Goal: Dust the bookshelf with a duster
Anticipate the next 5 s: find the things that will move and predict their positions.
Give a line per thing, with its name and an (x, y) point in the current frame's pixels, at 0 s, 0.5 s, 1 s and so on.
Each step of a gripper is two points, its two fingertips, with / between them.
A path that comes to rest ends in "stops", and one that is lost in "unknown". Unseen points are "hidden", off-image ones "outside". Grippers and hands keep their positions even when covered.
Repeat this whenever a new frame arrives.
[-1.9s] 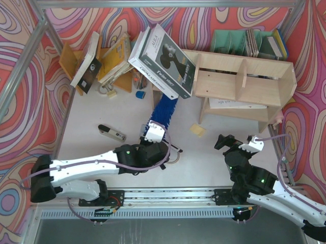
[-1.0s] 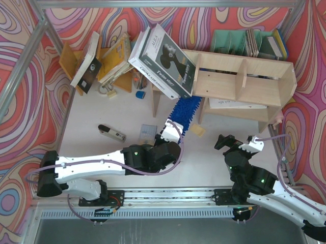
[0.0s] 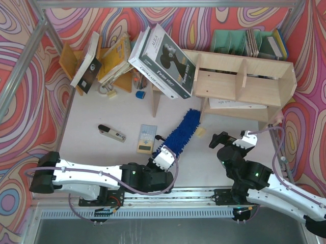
blue fluffy duster: (166, 154) (166, 154) (165, 155) (165, 151) (163, 144) (166, 148) (165, 140) (168, 141) (167, 140) (170, 146) (170, 148)
robot's left gripper: (155, 168)/(159, 171) (155, 161)/(159, 164) (156, 169)/(160, 172) (155, 164)/(160, 167) (154, 158)/(159, 161) (157, 159)/(162, 163) (155, 153)/(159, 156) (157, 158)/(161, 161) (157, 152)/(161, 155) (161, 159)/(166, 162) (157, 149)/(162, 152)

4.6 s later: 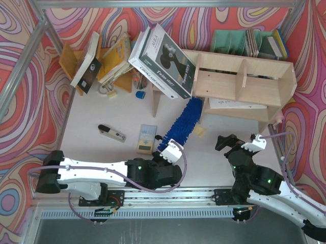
blue fluffy duster: (171, 147) (170, 148) (170, 148) (167, 137) (169, 138) (165, 141) (143, 136) (146, 145) (150, 147) (153, 146) (154, 145)
robot's left gripper: (161, 158)/(166, 161) (159, 150)/(163, 153) (161, 159)/(165, 162) (157, 150)/(162, 153) (160, 156)/(165, 158) (155, 155)/(159, 158) (134, 146)/(139, 148) (137, 157)/(142, 159) (144, 161)/(149, 163) (140, 162)/(144, 165) (139, 163)/(143, 167)
robot's right gripper: (221, 137)/(237, 144) (221, 137)/(237, 144) (221, 137)/(237, 144) (221, 137)/(237, 144) (221, 137)/(237, 144) (221, 137)/(237, 144) (221, 137)/(237, 144) (221, 137)/(236, 144) (221, 137)/(236, 145) (213, 137)/(227, 146) (195, 130)/(203, 141)

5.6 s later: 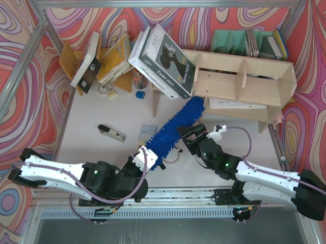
blue fluffy duster: (156, 146) (156, 146) (158, 146) (160, 152) (159, 167) (171, 175) (187, 172) (198, 163) (206, 156) (207, 145) (206, 143)
robot's left gripper: (142, 163)/(146, 167) (143, 163)/(147, 167) (142, 163)/(146, 167) (122, 144)/(141, 157) (100, 132)/(121, 140) (95, 130)/(117, 137) (96, 131)/(118, 138) (96, 131)/(117, 138) (96, 131)/(118, 138) (99, 132)/(121, 139) (100, 132)/(122, 140)
robot's right gripper: (177, 128)/(183, 138) (171, 125)/(176, 133) (171, 127)/(171, 128) (169, 134)/(169, 135) (163, 154)/(164, 156) (177, 166)/(178, 167) (191, 161)/(193, 162) (201, 153)/(202, 155) (213, 149)/(213, 151) (214, 140)/(214, 141) (214, 135)/(213, 140)

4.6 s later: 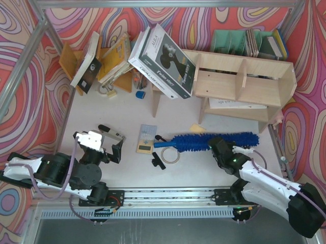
robot's left gripper: (100, 132)/(122, 140) (100, 132)/(122, 140) (100, 132)/(122, 139) (112, 130)/(134, 136) (110, 118)/(131, 118) (92, 126)/(110, 121) (89, 128)/(105, 122) (91, 125)/(107, 120) stops
robot's right gripper: (214, 138)/(214, 140) (214, 131)/(212, 143) (218, 126)/(214, 142) (221, 125)/(221, 141) (215, 120)/(230, 127) (215, 122)/(234, 125) (216, 124)/(234, 127) (226, 119)/(243, 124) (222, 119)/(239, 123) (215, 118)/(232, 120) (214, 116)/(230, 117)

